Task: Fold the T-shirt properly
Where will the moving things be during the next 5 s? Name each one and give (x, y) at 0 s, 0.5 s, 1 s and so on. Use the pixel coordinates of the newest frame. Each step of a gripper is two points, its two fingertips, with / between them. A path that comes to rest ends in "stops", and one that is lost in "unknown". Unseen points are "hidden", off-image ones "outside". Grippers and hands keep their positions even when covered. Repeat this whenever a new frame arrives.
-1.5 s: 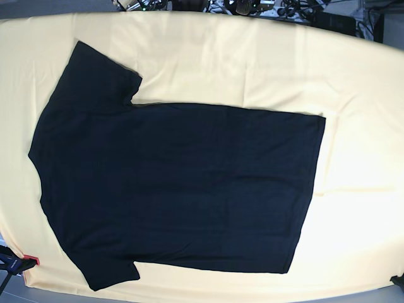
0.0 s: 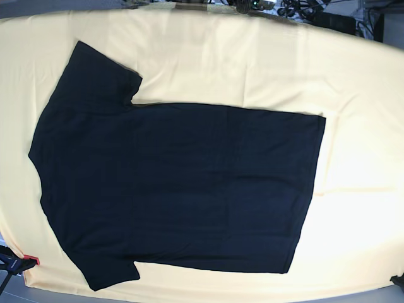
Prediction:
black T-shirt: (165, 177) (165, 177) (165, 177) (165, 177) (165, 177) (165, 177) (165, 178) (164, 179) (164, 179) (164, 179) (168, 154)
robot's left gripper: outside outside outside (274, 16)/(273, 15) (311, 81)/(311, 81) (305, 108)/(299, 87) (287, 140)/(282, 120) (288, 139)/(288, 138) (288, 139)/(288, 138) (289, 139)/(288, 137) (294, 84)/(294, 83)
robot's right gripper: outside outside outside (102, 15)/(101, 16) (140, 49)/(139, 49) (142, 54)/(141, 55) (145, 55)/(144, 56) (139, 50)/(121, 66) (114, 46)/(97, 62) (87, 74)/(85, 75) (71, 39)/(68, 41)

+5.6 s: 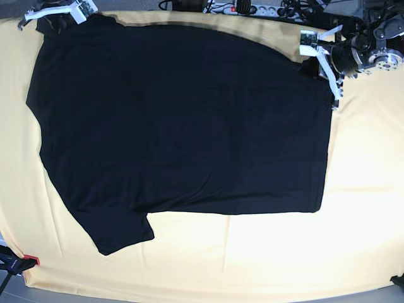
black T-shirt: (172, 124) (175, 142) (176, 148) (176, 149) (176, 149) (176, 149) (174, 150) (173, 151) (172, 150) (167, 136) (163, 117)
robot's left gripper: (293, 76)/(294, 75) (281, 131)/(281, 130) (283, 141)/(282, 140) (298, 155)/(285, 137) (299, 116)/(294, 94) (310, 118)/(306, 98) (304, 127)/(303, 126) (303, 126)/(303, 125) (301, 128)/(301, 127) (304, 116)/(303, 115) (296, 64)/(296, 63)
robot's right gripper: (62, 33)/(59, 35) (80, 106)/(78, 108) (72, 138)/(70, 140) (78, 127)/(55, 143) (94, 88)/(73, 108) (92, 79)/(72, 98) (87, 79)/(68, 98) (74, 74)/(60, 91) (57, 84)/(55, 86) (51, 66)/(50, 67) (37, 38)/(36, 39)

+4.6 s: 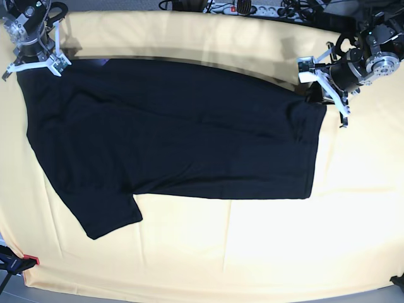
black T-shirt: (164, 131) (162, 111) (165, 98) (167, 94) (167, 94) (167, 94) (167, 94) (169, 96) (172, 101) (173, 104) (173, 105)
robot's left gripper: (300, 104)/(299, 103) (297, 57)/(297, 56) (307, 37)/(307, 36) (305, 64)/(307, 34) (323, 124)/(311, 97) (360, 172)/(334, 159) (331, 152)/(313, 150) (299, 153)/(298, 152) (309, 182)/(308, 182) (308, 175)/(307, 175) (307, 176)/(306, 176)
robot's right gripper: (41, 61)/(39, 63) (37, 35)/(36, 36) (44, 27)/(42, 29) (43, 23)/(23, 43) (25, 55)/(2, 71) (20, 107)/outside (23, 104)/outside (24, 108)/outside (58, 146)/(34, 151) (66, 168)/(49, 166) (68, 163)/(67, 163)

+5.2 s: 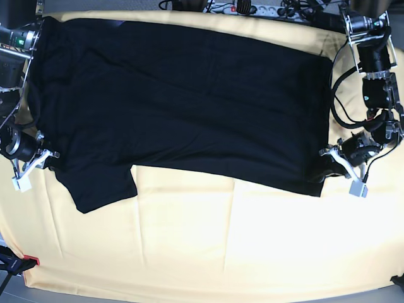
black T-shirt: (174, 105) (180, 141) (176, 134) (170, 120) (167, 118) (164, 116) (162, 114) (162, 114) (163, 112) (167, 111) (169, 111)
robot's left gripper: (308, 183)/(307, 182) (318, 211)/(318, 211) (301, 182)/(301, 182) (309, 158)/(309, 158) (318, 157)/(318, 157) (316, 122)/(307, 118) stops
robot's right gripper: (66, 171)/(64, 171) (60, 209)/(58, 209) (65, 176)/(64, 176) (53, 153)/(51, 154) (50, 150)/(48, 151) (59, 161)/(40, 169) (70, 175)/(48, 174) (87, 176)/(76, 175) (95, 181)/(94, 181) (104, 110)/(103, 111) (88, 92)/(87, 93)

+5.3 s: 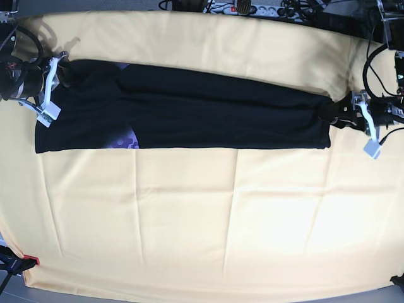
black T-shirt: (169, 111) (169, 111) (169, 112) (169, 112) (170, 113) (170, 113) (151, 111) (136, 109) stops
robot's left gripper: (326, 124)/(316, 119) (339, 130)/(329, 125) (357, 132)/(346, 130) (324, 133)/(314, 133) (294, 131)/(293, 131) (296, 137)/(295, 137) (224, 133)/(223, 132) (186, 138)/(181, 126) (187, 127)/(187, 127) (207, 137)/(206, 136) (210, 136)/(210, 136)
robot's right gripper: (78, 80)/(75, 83) (62, 116)/(53, 125) (82, 103)/(82, 103) (84, 103)/(83, 103) (85, 104)/(85, 104) (86, 104)/(85, 104) (86, 104)/(85, 104) (87, 103)/(85, 104) (91, 107)/(83, 110) (48, 114)/(31, 114) (59, 113)/(52, 110)

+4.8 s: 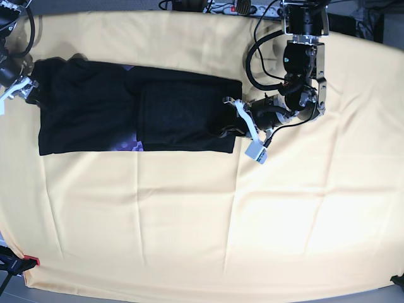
black T-shirt: (135, 109) (136, 109) (126, 112) (127, 117) (154, 118) (171, 119) (174, 118) (176, 117) (176, 119) (175, 122) (174, 125)
robot's left gripper: (211, 136)/(210, 136) (210, 136)/(210, 136) (213, 146)/(206, 142) (266, 148)/(256, 144) (264, 134)/(254, 130) (265, 136)/(256, 132) (265, 136)/(256, 132) (263, 139)/(255, 135) (217, 107)/(217, 106) (168, 61)/(168, 60) (173, 94)/(173, 94)
robot's right gripper: (53, 108)/(41, 106) (60, 112)/(59, 112) (43, 124)/(41, 124) (43, 142)/(41, 143) (151, 128)/(149, 130) (221, 113)/(202, 141) (178, 119)/(156, 141) (212, 96)/(212, 96) (180, 161)/(179, 162) (141, 188)/(140, 189) (140, 148)/(139, 148)

